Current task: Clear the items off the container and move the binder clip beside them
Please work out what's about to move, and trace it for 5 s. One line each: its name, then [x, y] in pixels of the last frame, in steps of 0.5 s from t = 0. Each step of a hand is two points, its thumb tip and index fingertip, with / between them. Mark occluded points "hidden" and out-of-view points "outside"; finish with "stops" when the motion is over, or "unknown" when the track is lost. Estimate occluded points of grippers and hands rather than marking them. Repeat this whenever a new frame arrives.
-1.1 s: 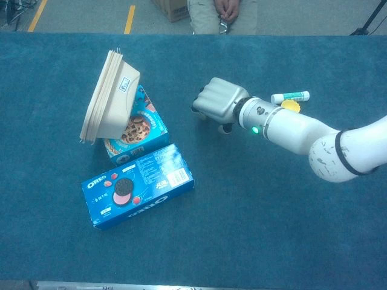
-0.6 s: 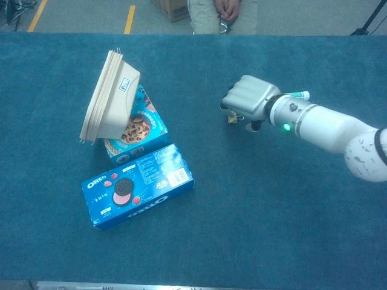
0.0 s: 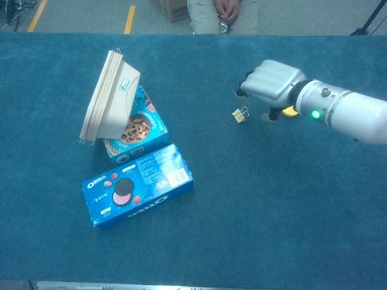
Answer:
yellow binder clip: [240, 115] [246, 115] [248, 113] [247, 112] [255, 110] [265, 107] [266, 107] [270, 108] [276, 109] stops
white robot hand: [264, 117]/[245, 103] [263, 127]/[245, 115] [281, 121]/[263, 108] [270, 120]/[253, 107] [270, 120]/[252, 109] [285, 117]/[267, 105] [283, 112]/[267, 100] [285, 113]/[268, 102] [304, 97]/[290, 82] [330, 83]/[317, 62] outside

